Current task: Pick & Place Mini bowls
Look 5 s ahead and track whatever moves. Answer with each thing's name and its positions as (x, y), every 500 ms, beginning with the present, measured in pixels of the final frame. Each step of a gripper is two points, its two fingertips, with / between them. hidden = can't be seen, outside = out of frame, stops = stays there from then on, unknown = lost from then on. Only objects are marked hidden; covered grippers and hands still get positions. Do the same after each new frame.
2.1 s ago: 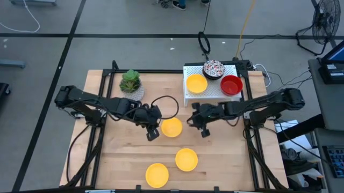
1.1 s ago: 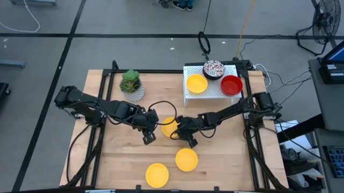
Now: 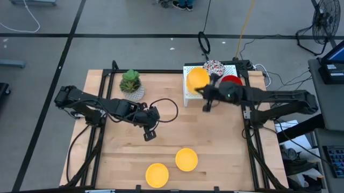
yellow mini bowl: (187, 160) (187, 160) (187, 160) (187, 160) (187, 160) (187, 160) (187, 160) (187, 160) (187, 159) (191, 154) (195, 127)
robot's right gripper: (195, 89)/(195, 89) (193, 85)/(193, 85) (193, 86)/(193, 86) (194, 91)/(194, 91) (195, 91)/(196, 87) (196, 117)/(195, 111) (195, 148)/(194, 142) (186, 154)/(185, 147) (183, 155)/(182, 148) (185, 150)/(185, 150) (193, 115)/(193, 115)

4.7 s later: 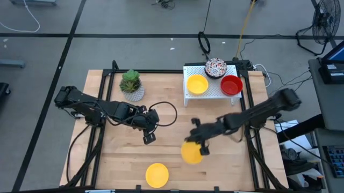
yellow mini bowl: (192, 152) (196, 111) (200, 78) (199, 80) (198, 82) stops
robot's left gripper: (155, 126)/(155, 127) (155, 126)/(156, 127) (156, 125)/(156, 126) (156, 123)/(157, 124) (156, 123)/(157, 124) (160, 135)/(161, 136) (150, 153)/(153, 158) (150, 167)/(154, 174) (152, 166)/(156, 173) (150, 165)/(152, 170) (153, 168)/(154, 168)
robot's right gripper: (186, 142)/(186, 142) (196, 93)/(196, 93) (203, 69)/(203, 69) (202, 71)/(202, 71) (202, 73)/(203, 71) (204, 71)/(207, 66) (204, 80)/(207, 75) (201, 91)/(203, 85) (200, 95)/(202, 89) (200, 95)/(202, 89) (199, 100)/(200, 94)

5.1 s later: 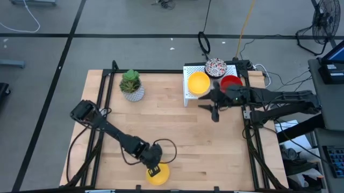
yellow mini bowl: (157, 173) (166, 153) (171, 138) (174, 138) (173, 139) (176, 139) (184, 131) (196, 110) (202, 75) (200, 79) (199, 82)
robot's left gripper: (155, 165)/(155, 166) (165, 147)/(165, 147) (169, 132)/(169, 132) (172, 131)/(172, 131) (172, 133)/(172, 133) (175, 131)/(176, 132) (175, 129)/(177, 133) (167, 114)/(169, 118) (166, 118)/(168, 122) (165, 118)/(167, 123) (163, 116)/(165, 120)
robot's right gripper: (198, 104)/(199, 98) (197, 136)/(195, 129) (188, 146)/(185, 140) (182, 147)/(179, 141) (181, 146)/(180, 144) (181, 146)/(181, 146) (186, 144)/(186, 144) (196, 119)/(196, 119) (199, 83)/(199, 83) (195, 88)/(195, 88) (198, 88)/(200, 81)

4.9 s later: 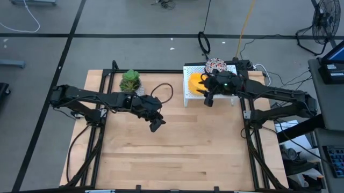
red mini bowl: (232, 85) (232, 85) (232, 85) (232, 85) (234, 88) (239, 94) (240, 95) (237, 108) (232, 122) stops
robot's left gripper: (164, 118)/(166, 122) (151, 107)/(152, 112) (129, 100)/(131, 106) (126, 104)/(128, 109) (133, 115)/(135, 120) (140, 116)/(142, 121) (141, 109)/(143, 113) (138, 102)/(141, 107) (138, 100)/(142, 105) (135, 96)/(139, 101) (127, 94)/(131, 99)
robot's right gripper: (197, 89)/(198, 83) (210, 87)/(212, 79) (221, 94)/(223, 87) (218, 101)/(219, 95) (215, 104)/(216, 98) (214, 103)/(216, 97) (214, 103)/(216, 97) (218, 100)/(220, 93) (219, 95)/(222, 89) stops

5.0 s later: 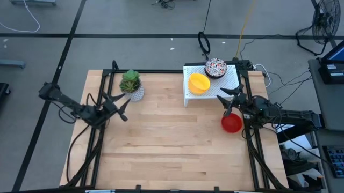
red mini bowl: (232, 123) (232, 123) (232, 123) (232, 123) (232, 123) (232, 123) (232, 122) (232, 109) (232, 97) (232, 86) (232, 87)
robot's right gripper: (218, 94)/(221, 88) (213, 108)/(213, 102) (212, 113)/(213, 107) (221, 129)/(222, 124) (225, 131)/(228, 126) (227, 132)/(228, 127) (230, 135)/(230, 135) (228, 115)/(228, 115) (229, 97)/(229, 97) (228, 95)/(228, 94) (231, 97)/(234, 90)

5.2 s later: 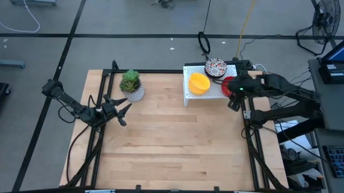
robot's left gripper: (128, 99)/(132, 104) (128, 99)/(132, 104) (128, 99)/(132, 104) (128, 99)/(132, 104) (128, 99)/(132, 104) (128, 98)/(131, 104) (123, 93)/(126, 97) (119, 88)/(122, 92) stops
robot's right gripper: (228, 95)/(230, 89) (221, 109)/(222, 103) (215, 116)/(215, 109) (213, 117)/(213, 111) stops

